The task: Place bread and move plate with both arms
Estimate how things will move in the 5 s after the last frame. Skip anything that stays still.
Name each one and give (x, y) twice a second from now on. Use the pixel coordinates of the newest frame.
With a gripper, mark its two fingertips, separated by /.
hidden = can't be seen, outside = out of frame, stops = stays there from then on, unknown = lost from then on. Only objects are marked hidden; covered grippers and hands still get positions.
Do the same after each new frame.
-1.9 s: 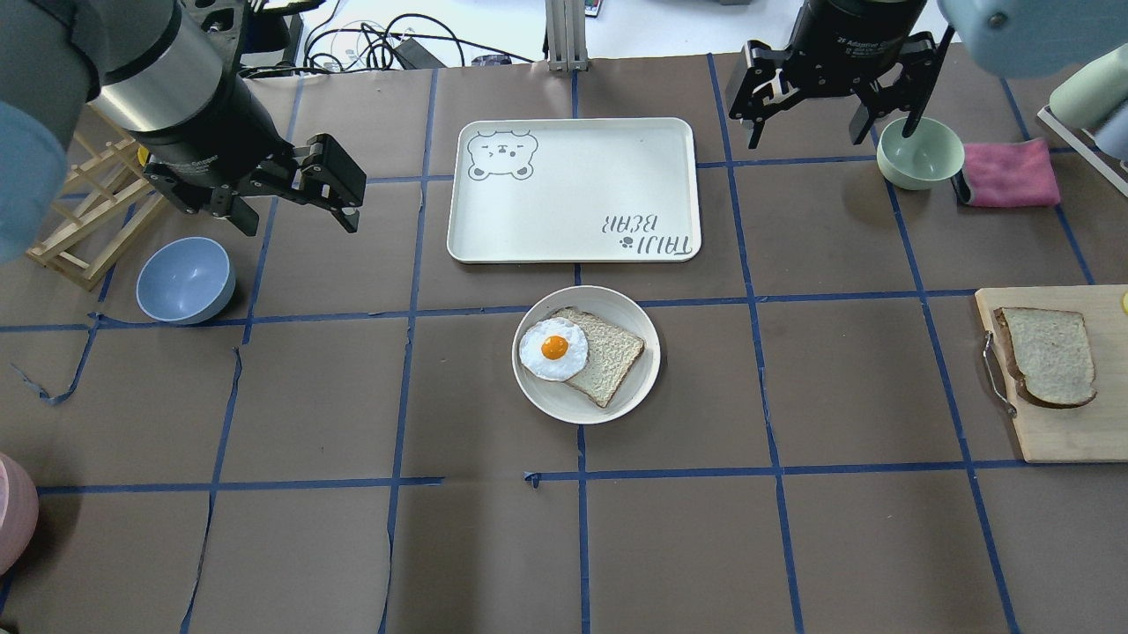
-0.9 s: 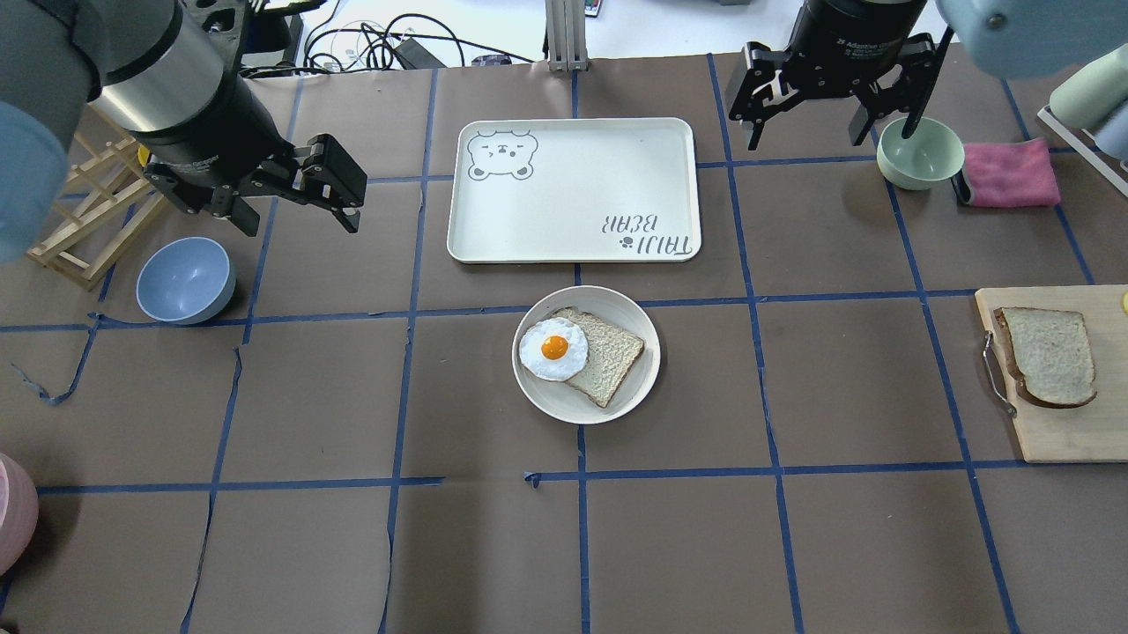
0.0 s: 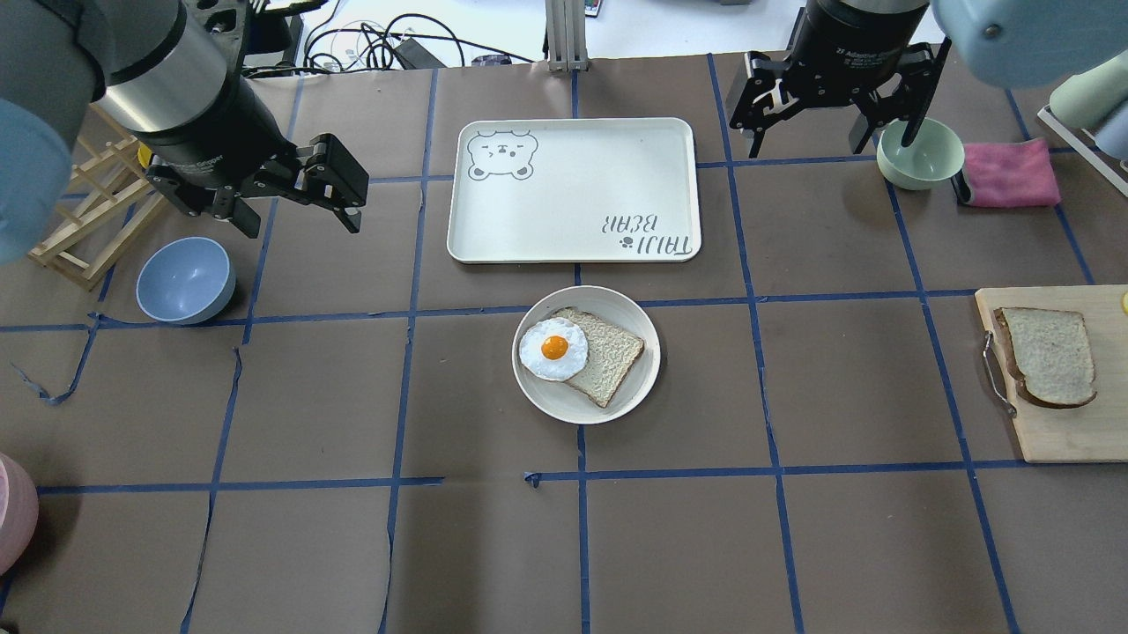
bread slice with dark crust: (1047, 356) (1047, 356) (1047, 356) (1047, 356) (1047, 356) (1047, 356) (1047, 356) (1051, 358) (1066, 361) (1077, 364) (1062, 359)
robot's right gripper: (754, 150)/(849, 147) (783, 154)/(878, 150) (931, 203)/(1022, 204) (1012, 281)/(1098, 279) (1011, 318)/(1090, 316) (1001, 329)/(1077, 329) (997, 341)/(1068, 340) (998, 357)/(1058, 355) (1022, 362)/(1055, 360) (1034, 360)/(1047, 359) (1037, 345)/(1049, 344)

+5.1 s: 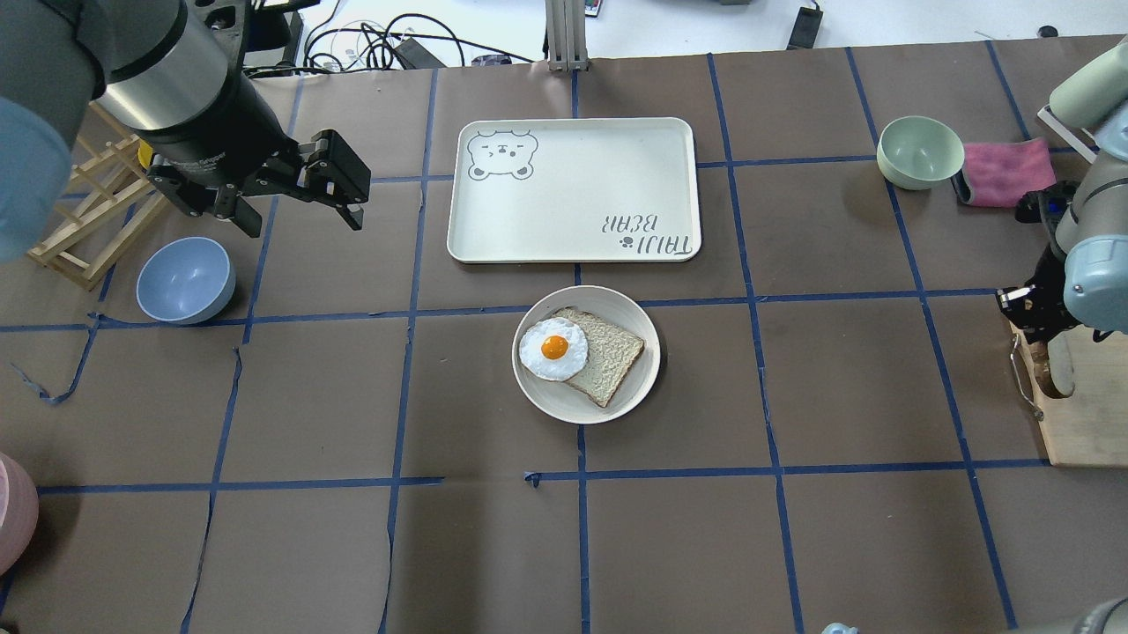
bread slice with dark crust: (1054, 356) (923, 308) (746, 313) (638, 334) (618, 346) (600, 355) (593, 346) stops
robot's right gripper: (1030, 337)/(1040, 337) (920, 281)/(930, 280) (716, 286)/(726, 287) (602, 314)/(611, 316) (588, 327)/(596, 329) (586, 334)/(594, 336) (563, 315)/(607, 326) (576, 255)/(647, 267) (701, 190)/(779, 189) (777, 168)/(866, 158) (795, 169)/(890, 155)

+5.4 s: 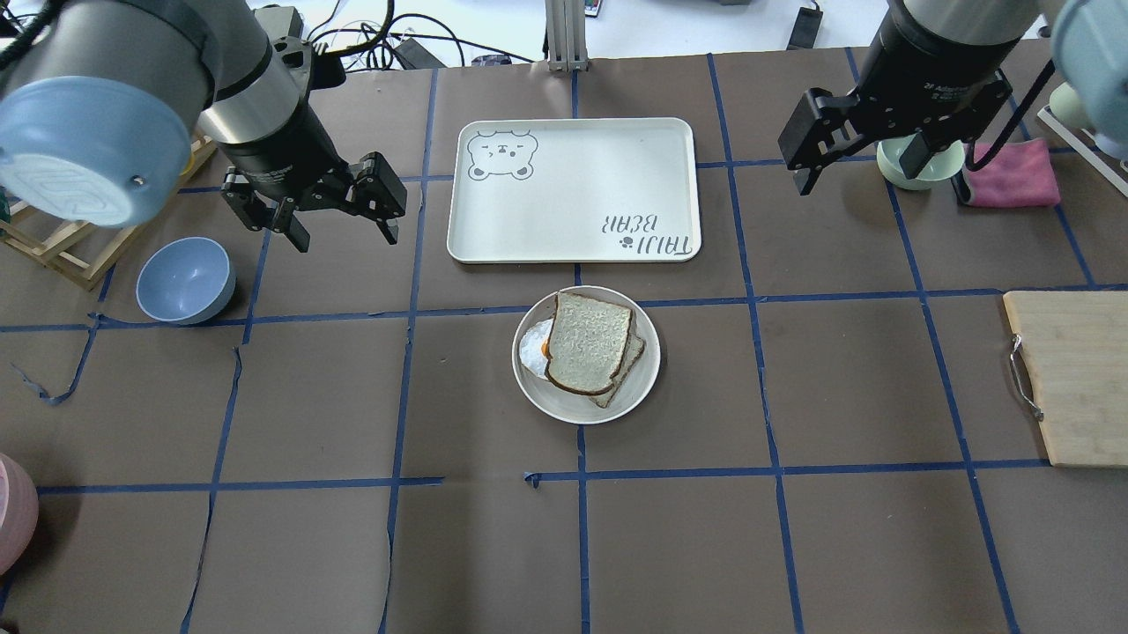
robot's left gripper: (311, 246)/(393, 238) (408, 279)/(480, 265) (466, 309)/(531, 291) (489, 330)/(549, 312) (488, 338)/(545, 322) (479, 332)/(534, 317) (464, 364)/(511, 355) (482, 369)/(516, 361) (491, 370)/(525, 361) (499, 373)/(523, 367) (509, 367)/(512, 366)

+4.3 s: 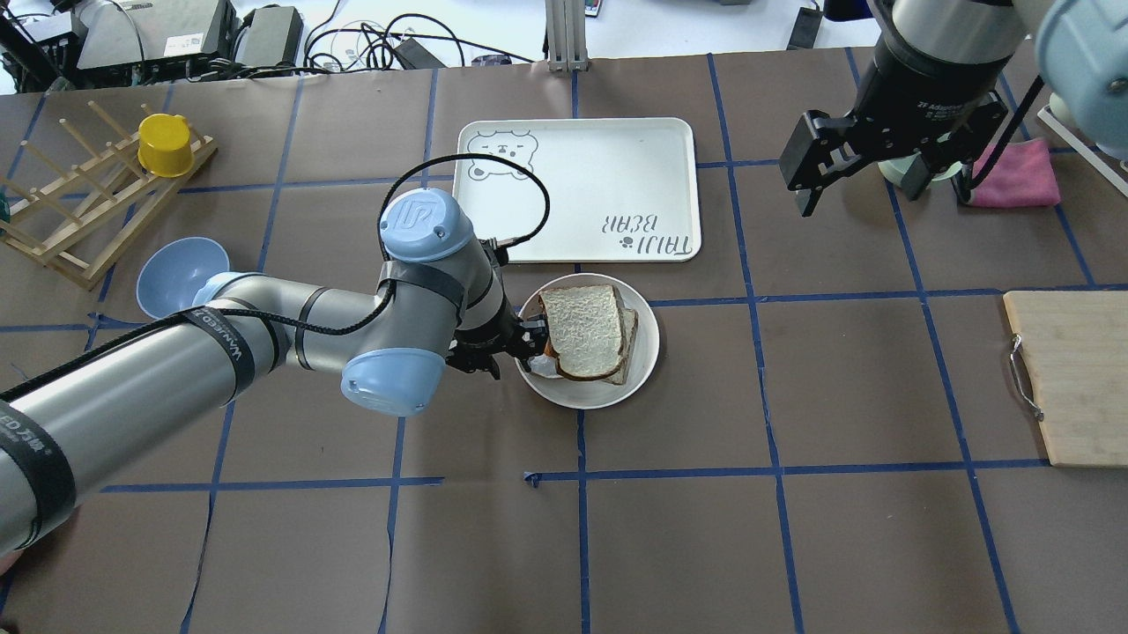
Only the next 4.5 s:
bread slice with dark crust: (583, 331) (582, 340) (590, 335) (584, 300) (571, 235) (567, 182) stops
round white plate: (585, 340) (583, 349) (586, 344) (581, 310) (569, 244) (569, 191) stops
pale bread slice: (594, 340) (591, 349) (596, 345) (592, 311) (580, 244) (576, 191) stops
fried egg: (555, 349) (551, 352) (555, 343) (548, 311) (538, 247) (537, 196) stops
robot's left gripper: (495, 372)/(525, 364) (506, 370)/(516, 368) (512, 357)/(515, 356) (514, 332)/(516, 331) (497, 270)/(499, 268) (501, 212)/(503, 211) (505, 203)/(507, 201) (481, 209)/(517, 189) (440, 223)/(509, 196) (347, 236)/(438, 220)

